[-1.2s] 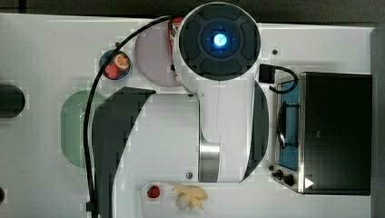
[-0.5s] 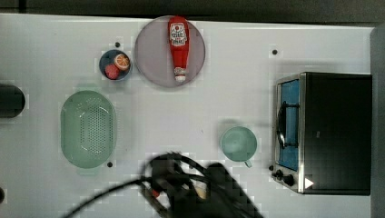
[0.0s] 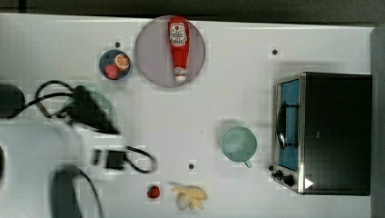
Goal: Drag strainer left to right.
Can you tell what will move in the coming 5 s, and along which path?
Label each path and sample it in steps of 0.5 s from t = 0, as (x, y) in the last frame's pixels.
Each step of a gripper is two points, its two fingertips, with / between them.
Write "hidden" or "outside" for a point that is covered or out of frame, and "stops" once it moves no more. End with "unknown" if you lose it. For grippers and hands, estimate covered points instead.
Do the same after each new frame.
green oval strainer: (88, 129) (88, 129) (88, 129) (88, 129) (90, 126) (91, 128) (99, 128) (118, 127) (140, 125) (157, 124) (173, 125)
gripper: (114, 154)/(90, 122) (65, 167)/(54, 137) (73, 157)/(68, 130) (93, 142)/(93, 117) (112, 137)/(113, 113) (109, 140)/(110, 115) (118, 139)/(119, 115) (140, 135)/(142, 111) (162, 134)/(163, 110) (175, 133)/(174, 109) (191, 137)/(189, 112)

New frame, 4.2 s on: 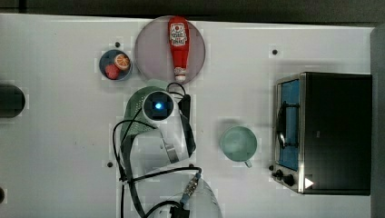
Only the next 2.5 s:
green oval strainer: (149, 124) (164, 125) (180, 125) (192, 126) (201, 127) (207, 128)
gripper: (169, 133)/(171, 109) (182, 138)/(181, 115) (199, 132)/(197, 108) (219, 136)/(219, 112) (223, 140)/(222, 115) (221, 144)/(212, 118)

